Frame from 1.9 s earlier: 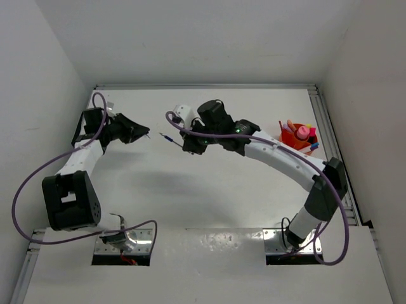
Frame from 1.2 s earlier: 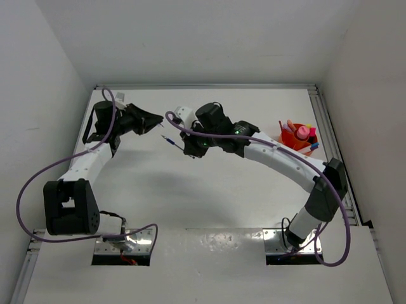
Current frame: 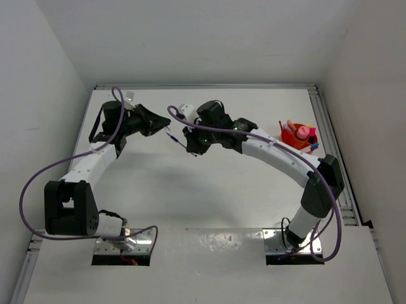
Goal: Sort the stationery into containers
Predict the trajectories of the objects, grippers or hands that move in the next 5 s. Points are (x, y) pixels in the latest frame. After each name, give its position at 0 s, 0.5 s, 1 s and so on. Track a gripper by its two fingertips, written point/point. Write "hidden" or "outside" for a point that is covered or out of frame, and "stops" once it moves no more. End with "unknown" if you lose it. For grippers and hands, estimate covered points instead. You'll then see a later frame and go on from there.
blue ballpoint pen: (181, 144) (181, 144) (181, 143) (182, 143) (181, 143) (184, 144) (185, 148) (187, 149) (190, 155) (195, 162) (196, 171)
clear pen cap: (167, 127) (167, 129) (167, 129) (170, 130) (172, 130) (175, 131) (177, 134) (179, 135) (183, 140) (187, 147) (191, 156)
robot's left gripper: (169, 122)/(170, 120) (170, 123)/(171, 122) (170, 124)/(170, 122) (172, 125)/(173, 123) (174, 124)/(175, 123) (179, 127)/(180, 125) (181, 131)/(183, 129) (184, 131)/(185, 130) (186, 133)/(187, 132) (189, 136)/(190, 134) (199, 159)/(200, 158)
robot's right gripper: (188, 148)/(188, 148) (189, 148)/(189, 148) (189, 147)/(189, 147) (190, 147)/(190, 147) (185, 147)/(185, 146) (189, 150)/(189, 150) (189, 153)/(190, 153) (191, 154)/(191, 154) (192, 156)/(192, 156) (193, 153)/(193, 153) (184, 121)/(184, 121)

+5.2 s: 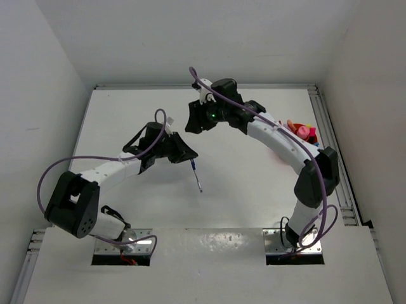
blue ballpoint pen: (196, 174) (192, 146) (194, 143) (196, 144) (197, 145) (198, 146) (198, 147) (198, 147) (201, 144) (206, 139) (214, 147)
clear pen cap: (192, 160) (186, 131) (188, 129) (189, 129) (190, 131) (190, 132) (190, 132) (191, 132) (193, 129) (196, 124) (203, 132)
robot's left gripper: (195, 155)/(197, 154) (189, 126)/(190, 125) (192, 122)/(193, 121) (193, 121)/(194, 120) (194, 125)/(195, 124) (195, 128)/(196, 127) (195, 129)/(196, 128) (196, 130)/(197, 129) (195, 137)/(203, 130) (177, 115)/(188, 103) (187, 101)/(193, 114)
robot's right gripper: (187, 128)/(195, 124) (191, 138)/(202, 131) (187, 150)/(197, 143) (192, 145)/(193, 144) (193, 148)/(194, 148) (193, 151)/(194, 151) (193, 152)/(194, 152) (194, 153)/(195, 152) (194, 146)/(195, 145) (200, 142)/(201, 142) (217, 151)/(217, 151)

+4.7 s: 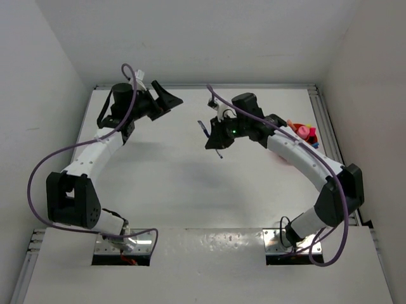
blue ballpoint pen: (211, 140) (216, 151) (221, 162) (231, 153) (224, 137) (219, 134) (218, 136) (220, 141) (220, 145) (219, 144) (224, 142)
clear pen cap: (200, 124) (205, 137) (210, 150) (223, 137) (219, 119) (215, 116) (215, 117) (219, 124) (221, 128) (219, 126) (223, 123)
robot's left gripper: (170, 108)/(182, 100) (198, 123)/(198, 139) (206, 150)/(200, 165) (202, 137)/(203, 155) (208, 126)/(215, 130) (217, 123)/(219, 124) (216, 125)/(217, 125) (220, 136)/(220, 136) (222, 135)/(221, 136) stops
robot's right gripper: (207, 145)/(208, 144) (216, 164)/(216, 164) (215, 169)/(215, 168) (221, 166)/(221, 165) (218, 139)/(218, 139) (212, 139)/(212, 138) (206, 143)/(214, 135) (227, 124)/(230, 121) (220, 121)/(223, 118) (218, 118)/(219, 115) (213, 124)/(213, 124)

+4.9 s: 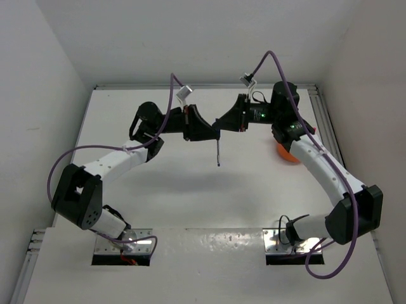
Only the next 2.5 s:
blue ballpoint pen: (218, 144) (265, 131) hidden hidden hidden hidden
clear pen cap: (218, 124) (266, 117) hidden hidden hidden hidden
robot's left gripper: (220, 134)/(220, 135) (187, 106)/(198, 110) (178, 107)/(192, 113) (177, 109)/(191, 114) (177, 113)/(191, 117) (160, 118)/(177, 119)
robot's right gripper: (212, 125)/(212, 124) (261, 111)/(262, 111) (295, 109)/(296, 108) (293, 111)/(294, 111) (283, 125)/(288, 123) (276, 111)/(294, 105)

